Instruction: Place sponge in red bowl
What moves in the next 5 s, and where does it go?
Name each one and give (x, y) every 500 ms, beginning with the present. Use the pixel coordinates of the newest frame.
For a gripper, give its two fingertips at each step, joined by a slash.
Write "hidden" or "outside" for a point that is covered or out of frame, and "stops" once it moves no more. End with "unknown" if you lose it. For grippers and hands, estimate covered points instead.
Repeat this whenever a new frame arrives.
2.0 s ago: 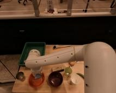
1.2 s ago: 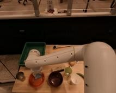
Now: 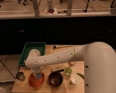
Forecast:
blue sponge: (38, 75) (38, 75) (38, 75) (39, 75) (39, 75) (39, 76) (38, 79) stops
robot's right gripper: (39, 77)/(37, 77) (39, 77)/(37, 77) (39, 77)/(37, 77) (39, 77)/(37, 78) (42, 75)/(34, 80) (44, 74)/(31, 81) (44, 74)/(31, 82) (44, 74)/(31, 82) stops

